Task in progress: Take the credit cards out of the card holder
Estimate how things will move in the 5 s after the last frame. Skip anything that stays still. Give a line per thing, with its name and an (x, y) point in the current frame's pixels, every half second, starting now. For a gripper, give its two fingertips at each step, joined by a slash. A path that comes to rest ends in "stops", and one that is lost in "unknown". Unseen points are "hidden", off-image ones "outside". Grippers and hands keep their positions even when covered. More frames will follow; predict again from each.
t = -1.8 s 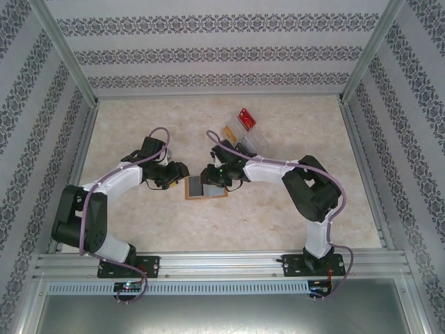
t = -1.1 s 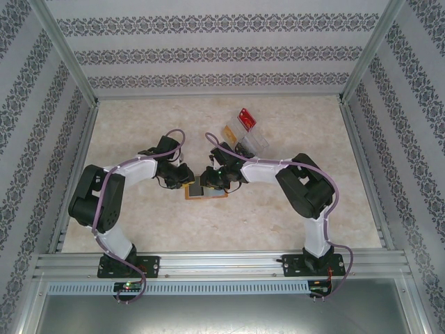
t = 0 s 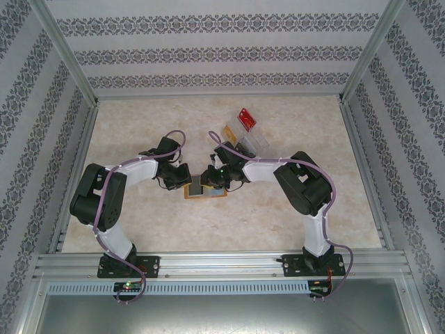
robot's right gripper: (201, 184)/(204, 185) (204, 185)/(204, 185) (207, 185)/(207, 185) (204, 185)/(207, 186) (202, 185)/(204, 186) (201, 185)/(203, 186) (202, 186)/(202, 186) (205, 186)/(205, 186) stops

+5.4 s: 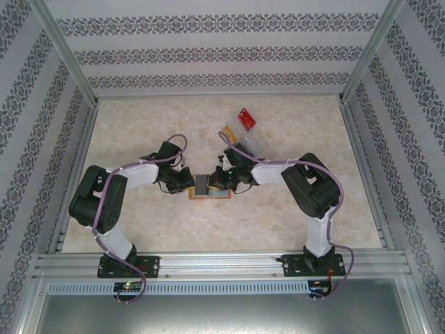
orange card holder: (210, 187) (215, 187) (220, 186) stops
black credit card: (202, 185) (209, 185) (216, 184) (220, 184) (223, 180) (229, 168) (225, 156) (226, 153) (230, 148) (241, 143) (242, 149)
robot's left gripper: (193, 187)/(194, 187) (191, 187)/(193, 186) (190, 179)/(196, 176) (206, 184)/(210, 181) (206, 186)/(208, 185) (207, 171)/(218, 162) (222, 154)/(225, 150) (223, 149)/(223, 149) (213, 157)/(218, 149) (166, 169)/(183, 158) (152, 175)/(172, 166)
robot's right gripper: (209, 185)/(209, 185) (219, 184)/(219, 184) (226, 183)/(226, 183) (226, 185)/(226, 185) (232, 185)/(232, 185) (237, 168)/(237, 168) (233, 156)/(233, 156) (231, 149)/(232, 151) (232, 147)/(232, 147) (243, 140)/(243, 140) (242, 145)/(242, 145)

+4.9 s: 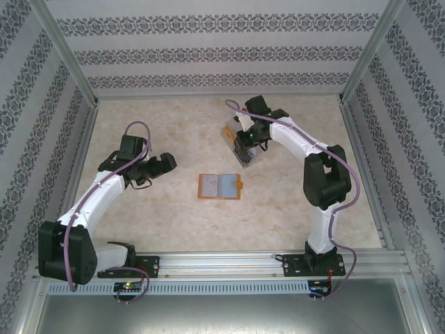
robot's left gripper: (152, 174)/(173, 165) (151, 176)/(172, 167) (152, 177)/(173, 167) (155, 178)/(176, 168) (168, 180)/(187, 170) (180, 185)/(198, 175) (185, 186)/(200, 178) (198, 187)/(204, 183) (202, 187)/(209, 184) stops
robot's right gripper: (242, 144)/(242, 144) (243, 147)/(243, 147) (240, 149)/(244, 147) (238, 145)/(247, 142) (220, 184)/(232, 184) (212, 185)/(219, 185) (217, 188)/(221, 188) stops

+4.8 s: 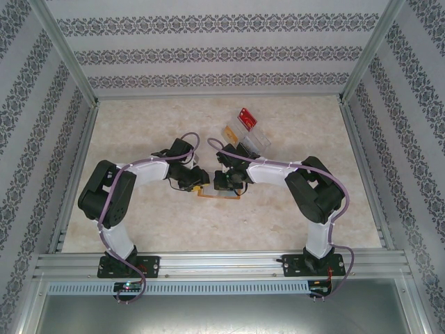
orange card holder: (220, 185) (220, 185) (219, 185) (207, 185) stops
robot's left gripper: (203, 187)/(209, 185) (204, 188)/(210, 186) (205, 187)/(206, 187) (194, 184)/(195, 184) (202, 184)/(211, 182) (201, 180)/(213, 176) (192, 184)/(201, 180) (198, 186)/(204, 183) (199, 188)/(204, 185) (202, 187)/(206, 185) (203, 185)/(206, 184)
robot's right gripper: (218, 187)/(220, 187) (217, 187)/(220, 187) (217, 187)/(220, 187) (220, 179)/(231, 181) (224, 177)/(234, 180) (227, 176)/(236, 178) (214, 184)/(220, 184) (215, 186)/(220, 187) stops

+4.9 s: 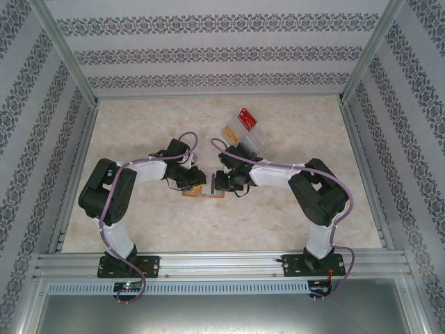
white card with black stripe: (209, 184) (210, 183) (200, 182) (202, 175) (205, 168) (207, 161) (241, 139) (251, 138) (251, 140) (252, 144) (253, 145)
robot's left gripper: (202, 185)/(206, 184) (203, 183)/(204, 183) (191, 180)/(191, 180) (194, 163)/(194, 163) (198, 160)/(198, 159) (190, 169)/(197, 161) (154, 177)/(175, 168) (147, 177)/(170, 170) stops
robot's right gripper: (218, 187)/(220, 187) (218, 186)/(221, 186) (217, 184)/(225, 186) (207, 166)/(217, 171) (204, 152)/(207, 156) (210, 157)/(210, 157) (242, 135)/(242, 135) (249, 135)/(249, 135) (249, 138)/(249, 138) (250, 140)/(250, 139) (251, 142)/(252, 142)

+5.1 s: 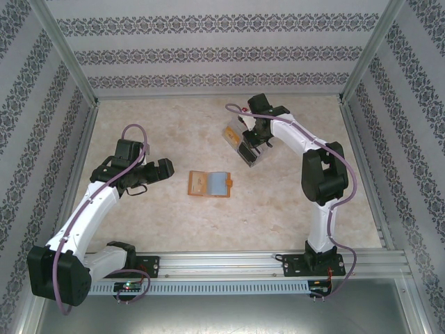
robot's left gripper: (147, 177)/(170, 170) (150, 178)/(172, 171) (166, 182)/(182, 175) (184, 182)/(195, 176) (191, 181)/(195, 179) (191, 183)/(193, 182) (192, 183)/(192, 182) (192, 183)/(192, 182) (191, 183)/(193, 182) (194, 178)/(197, 177) (197, 183)/(198, 183)
robot's right gripper: (250, 143)/(254, 141) (244, 140)/(254, 137) (213, 171)/(220, 172) (207, 175)/(211, 177) (207, 183)/(210, 185) (205, 185)/(209, 187) (204, 185)/(207, 187) (206, 187)/(206, 187) (211, 185)/(211, 185) stops

